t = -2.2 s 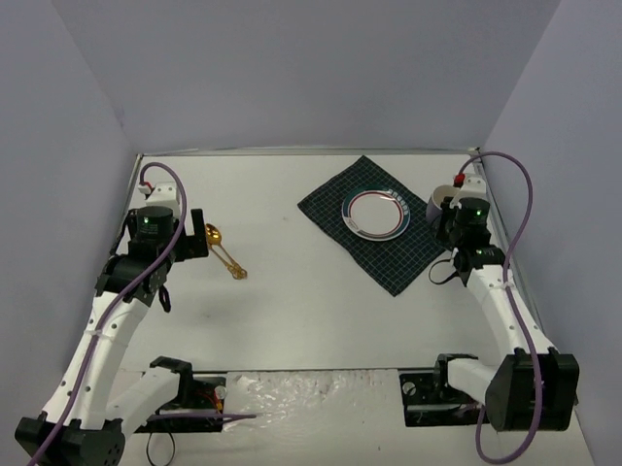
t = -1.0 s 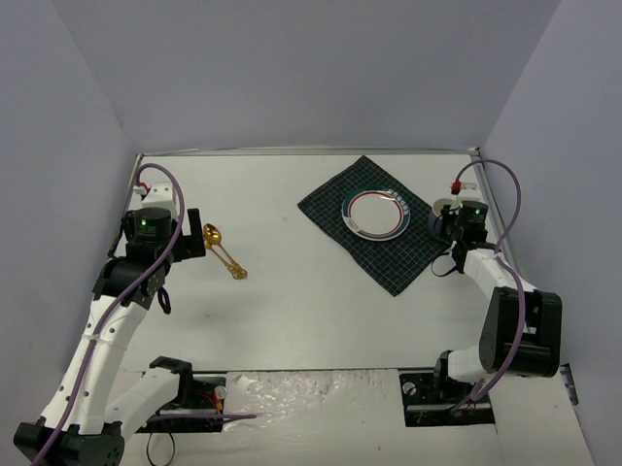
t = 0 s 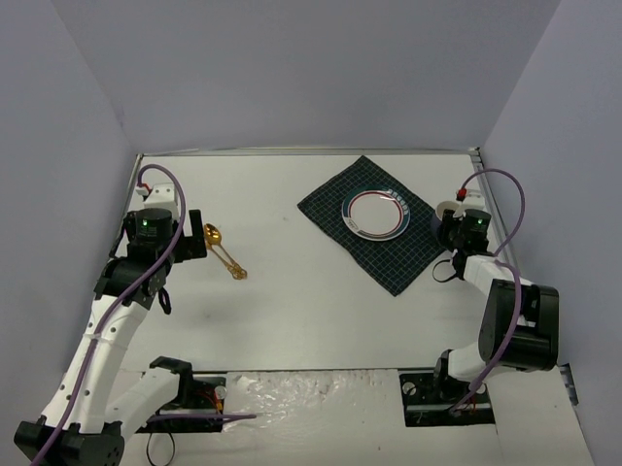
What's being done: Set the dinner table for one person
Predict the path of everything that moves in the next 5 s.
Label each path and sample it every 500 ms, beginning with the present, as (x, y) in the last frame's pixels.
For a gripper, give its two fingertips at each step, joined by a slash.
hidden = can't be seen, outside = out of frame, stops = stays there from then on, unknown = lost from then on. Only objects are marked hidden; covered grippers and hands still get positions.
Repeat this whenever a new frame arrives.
robot's left gripper: (157, 243)/(196, 239) (156, 245)/(195, 239) (174, 261)/(208, 248) (197, 267)/(218, 254) (206, 268)/(220, 257) (213, 262)/(223, 254) (216, 261)/(220, 256) (217, 264)/(220, 262) stops
robot's right gripper: (443, 232)/(451, 233) (447, 214)/(480, 223) (424, 201)/(457, 209) (395, 223)/(427, 223) (392, 226)/(423, 224) stops

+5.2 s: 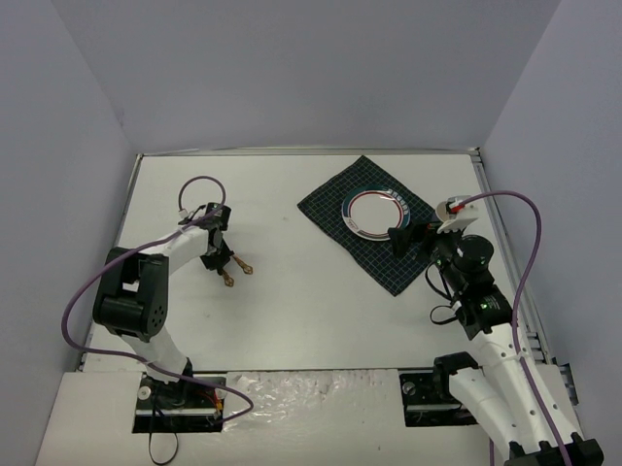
gold fork: (212, 259) (191, 274) (216, 228) (274, 194) (321, 188) (330, 197) (329, 199) (330, 193) stops
robot's left gripper: (220, 267)/(220, 267) (196, 288)/(196, 288) (195, 246)/(195, 246) (286, 193)/(286, 193) (325, 188)/(325, 188) (327, 202)/(327, 202) (322, 201)/(323, 201) (327, 198)/(327, 198) (330, 196)/(330, 196) (330, 196)/(332, 198) (325, 194)/(330, 198)
robot's right gripper: (390, 230)/(422, 226) (391, 231)/(423, 227) (392, 233)/(425, 228) (399, 234)/(432, 231) (398, 238)/(431, 236) (398, 245)/(431, 244) stops

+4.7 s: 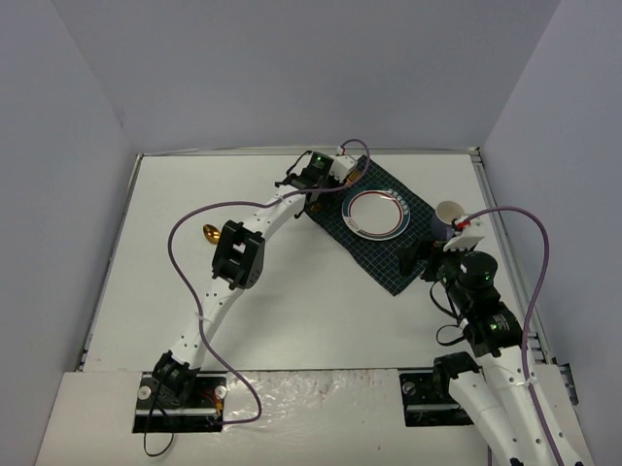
gold spoon: (227, 249) (227, 249) (227, 249) (227, 249) (227, 249) (227, 249) (227, 249) (227, 249) (230, 248) (243, 231) (296, 242)
robot's left gripper: (329, 195)/(333, 198) (324, 194)/(329, 198) (316, 190)/(326, 199) (295, 160)/(320, 175) (192, 204)/(228, 199) (171, 242)/(195, 230) (196, 234)/(207, 228) (200, 232)/(208, 228) (212, 231)/(213, 231) (222, 211)/(222, 211) (287, 208)/(287, 208)
robot's right gripper: (398, 249)/(431, 248) (399, 249)/(432, 248) (399, 249)/(432, 248) (397, 250)/(430, 247) (354, 246)/(384, 238) (309, 267)/(335, 249) (317, 276)/(342, 255) (320, 278)/(346, 257) (321, 279)/(346, 257) (319, 280)/(345, 259) (302, 265)/(330, 248)

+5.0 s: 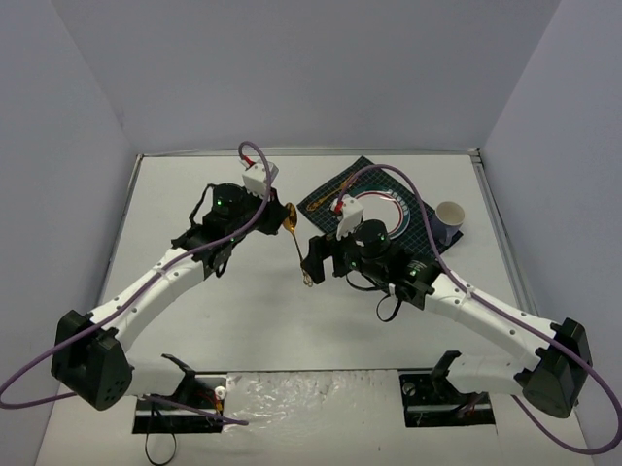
gold spoon: (296, 242) (304, 250) (307, 250) (310, 252) (314, 254) (331, 255) (384, 250) (404, 251) (406, 251) stops
robot's left gripper: (289, 210)/(289, 210) (297, 217)/(297, 217) (299, 217)/(299, 217) (305, 218)/(305, 218) (307, 220)/(307, 220) (263, 214)/(294, 221) (176, 220)/(217, 220) (171, 242)/(210, 241) stops
robot's right gripper: (302, 264)/(330, 248) (306, 253)/(322, 246) (305, 253)/(314, 249) (306, 252)/(310, 250) (309, 250)/(309, 250) (328, 251)/(328, 251) (384, 246)/(384, 246) (407, 247)/(407, 247) (410, 248)/(410, 248) stops

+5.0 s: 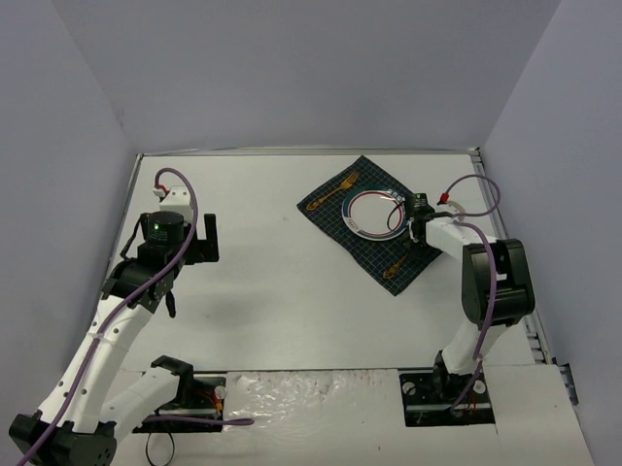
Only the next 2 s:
robot's left gripper: (172, 242)/(211, 242) (172, 242)/(211, 242) (168, 243)/(207, 241) (140, 252)/(183, 246) (110, 281)/(155, 269)
robot's right gripper: (412, 249)/(414, 250) (411, 249)/(416, 254) (429, 211)/(443, 223) (469, 209)/(503, 227) (487, 244)/(530, 260)

